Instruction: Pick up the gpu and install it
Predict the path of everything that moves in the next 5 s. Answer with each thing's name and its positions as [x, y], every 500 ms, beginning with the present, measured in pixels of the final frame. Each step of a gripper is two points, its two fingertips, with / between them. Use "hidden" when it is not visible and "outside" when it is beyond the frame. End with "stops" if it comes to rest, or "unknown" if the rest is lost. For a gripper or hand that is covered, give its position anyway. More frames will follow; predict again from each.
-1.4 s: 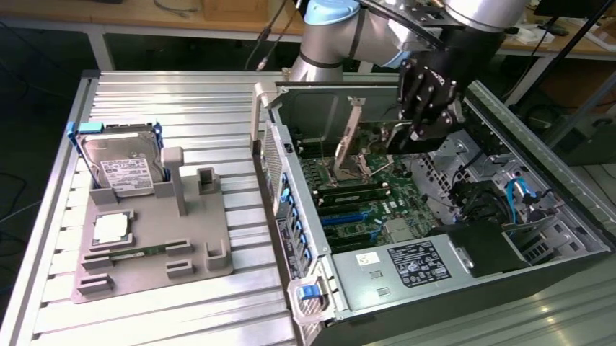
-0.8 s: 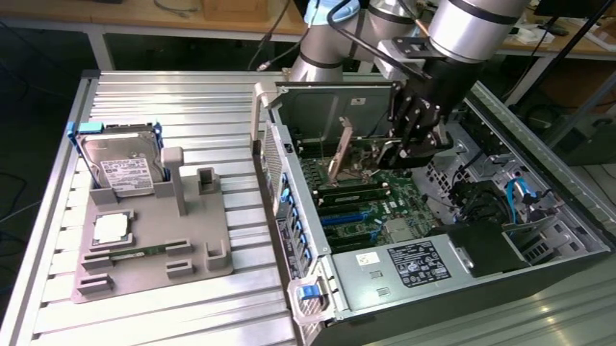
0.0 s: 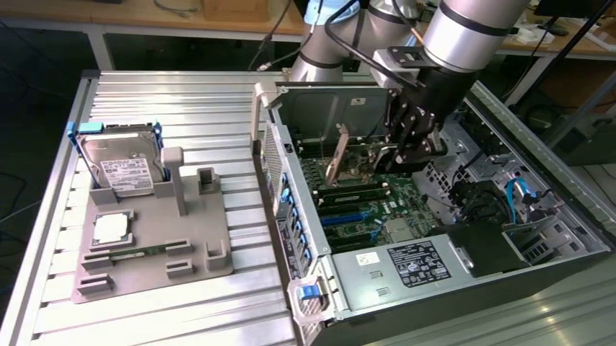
graphics card with metal bracket: [375, 160] [373, 163] [370, 166] [368, 170] [366, 173] [364, 177] [362, 180] [361, 183] [358, 187] [356, 190] [353, 192]
gripper: [388, 157]/[393, 166] [386, 159]/[390, 168] [381, 163]/[386, 172] [378, 167]/[383, 176] [376, 170]/[381, 179] [375, 174]/[380, 183] [374, 178]/[379, 187] [373, 182]/[377, 191] [371, 185]/[376, 194] [368, 187]/[372, 196] [364, 189]/[369, 198]

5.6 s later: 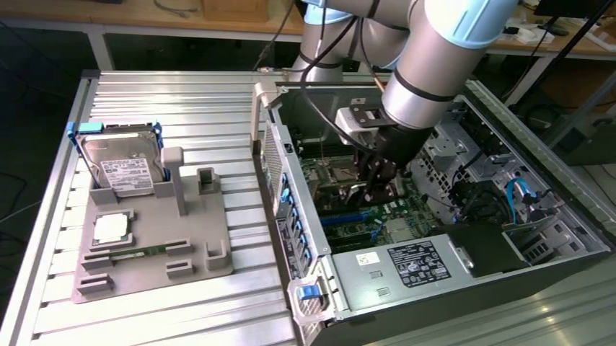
graphics card with metal bracket: [348, 196] [346, 198] [344, 201] [342, 202] stops
gripper: [360, 192]/[364, 201] [357, 194]/[361, 203] [354, 196]/[358, 206] [352, 199]/[356, 208] [350, 201]/[354, 210] stops

